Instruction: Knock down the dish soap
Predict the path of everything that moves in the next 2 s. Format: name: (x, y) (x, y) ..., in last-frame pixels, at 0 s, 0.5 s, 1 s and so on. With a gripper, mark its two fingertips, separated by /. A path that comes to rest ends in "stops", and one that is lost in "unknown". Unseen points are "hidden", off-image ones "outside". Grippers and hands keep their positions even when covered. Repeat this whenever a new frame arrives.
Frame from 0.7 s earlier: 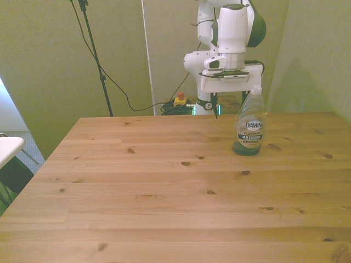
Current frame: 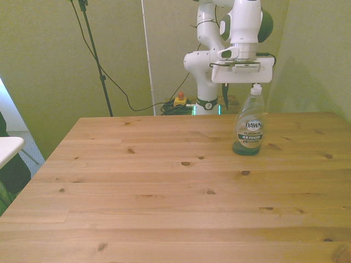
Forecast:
clear Dawn dish soap bottle: (250, 124) (250, 124) (250, 124) (256, 141) (267, 169)
robot gripper: (228, 110)/(253, 110) (234, 109)/(250, 109) (240, 108)/(247, 108) (245, 120)/(247, 120) (249, 139)/(251, 139)

